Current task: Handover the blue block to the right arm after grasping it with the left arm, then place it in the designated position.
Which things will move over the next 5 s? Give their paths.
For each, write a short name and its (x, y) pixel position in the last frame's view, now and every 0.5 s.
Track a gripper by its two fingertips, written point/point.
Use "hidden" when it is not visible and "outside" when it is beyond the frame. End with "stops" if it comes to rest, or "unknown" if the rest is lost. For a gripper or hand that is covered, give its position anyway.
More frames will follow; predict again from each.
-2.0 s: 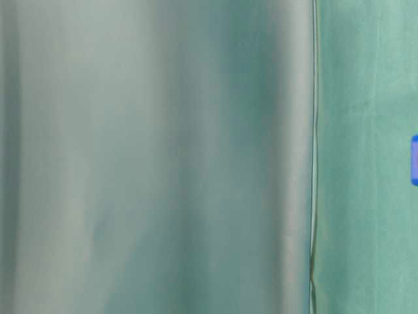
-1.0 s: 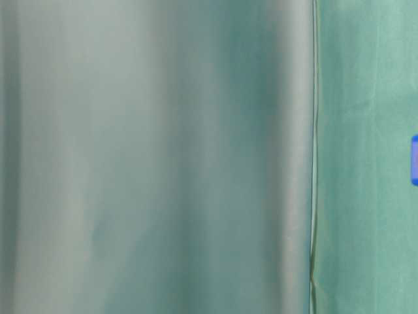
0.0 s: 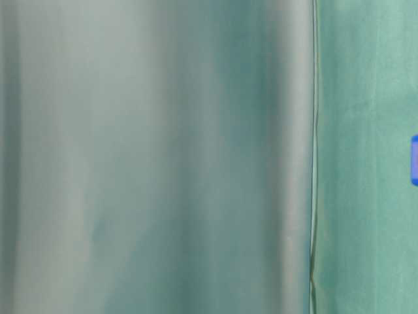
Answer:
left gripper: outside (57, 218)/(81, 207) (59, 181)/(83, 177) (85, 154)/(106, 155) (148, 155)/(156, 155) (191, 163)/(187, 156) (195, 167)/(192, 159) (195, 167)/(192, 159) (199, 167)/(195, 159) (233, 164)/(229, 156) (337, 160)/(334, 154)

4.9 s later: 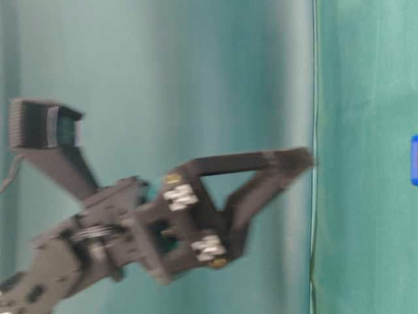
blue block: (415, 160) (415, 160) (415, 160) (415, 160) (416, 163) (382, 165) (347, 166) (285, 164) (203, 159) (121, 154) (101, 153)
left gripper: (311, 160)/(307, 152) (417, 161)/(417, 157) (417, 170)/(417, 165) (417, 161)/(417, 159) (417, 167)/(417, 163) (394, 167)/(390, 164) (369, 166)/(362, 164) (309, 162)/(301, 162) (222, 157)/(217, 159) (135, 152)/(132, 156) (115, 149)/(112, 155)

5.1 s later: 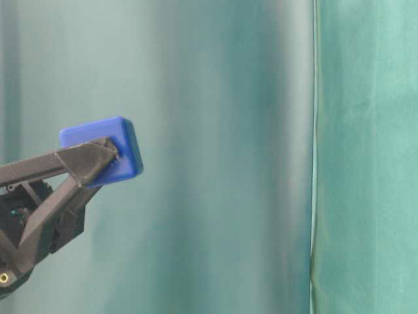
blue block: (102, 152) (98, 149) (62, 165) (47, 188) (50, 189) stops
left gripper: (116, 149)/(113, 155) (112, 146)/(110, 152) (67, 158)/(83, 167) (44, 178)/(67, 186) (48, 177)/(71, 185) stops
right gripper: outside outside outside outside outside outside outside outside outside (91, 32)/(6, 47) (87, 125)/(3, 142)

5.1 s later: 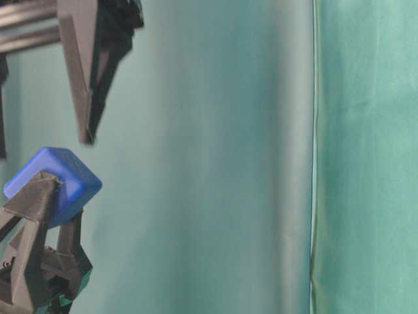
blue block: (52, 188) (52, 188) (51, 188) (53, 188) (55, 189) (55, 189) (55, 188) (56, 185) (56, 179) (50, 164) (63, 160)
left gripper: (50, 175)/(74, 184) (50, 175)/(74, 184) (48, 176)/(73, 185) (52, 176)/(76, 186) (51, 180)/(80, 188) (45, 193)/(83, 195) (36, 231)/(76, 221) (22, 278)/(66, 253) (26, 279)/(67, 254) stops
right gripper: (87, 142)/(2, 158) (89, 198)/(3, 213) (88, 201)/(8, 216) (92, 201)/(12, 216) (95, 200)/(14, 217) (95, 200)/(14, 217) (95, 198)/(14, 216) (94, 195)/(16, 213) (80, 191)/(18, 209) (30, 182)/(22, 195) (32, 185)/(55, 183)

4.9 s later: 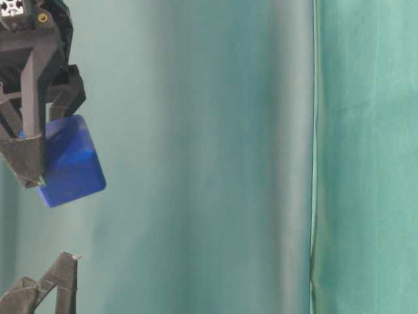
blue block: (63, 160) (63, 160) (63, 160) (83, 154) (138, 130) (185, 98) (201, 98) (263, 115) (351, 132) (404, 146) (412, 152)
right gripper: (32, 185)/(55, 183) (32, 185)/(55, 183) (32, 185)/(55, 183) (57, 180)/(76, 177) (123, 158)/(135, 151) (180, 129)/(184, 117) (197, 130)/(200, 118) (268, 148)/(260, 140) (367, 166)/(340, 165) (417, 179)/(395, 175) (417, 186)/(413, 179)

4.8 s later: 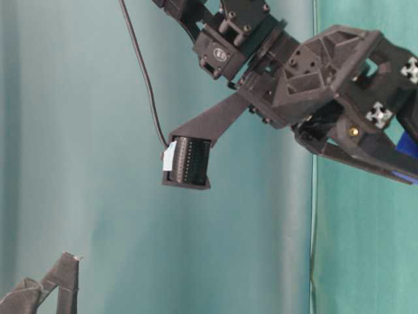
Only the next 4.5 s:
blue block: (411, 154) (413, 148) (412, 136) (412, 125) stops
right gripper: (417, 188)/(412, 181) (417, 183)/(415, 176) (417, 188)/(412, 178) (417, 193)/(409, 179) (381, 188)/(360, 176) (296, 166)/(282, 156) (180, 132)/(184, 123) (126, 108)/(136, 109) (73, 84)/(89, 94) (20, 60)/(42, 79)

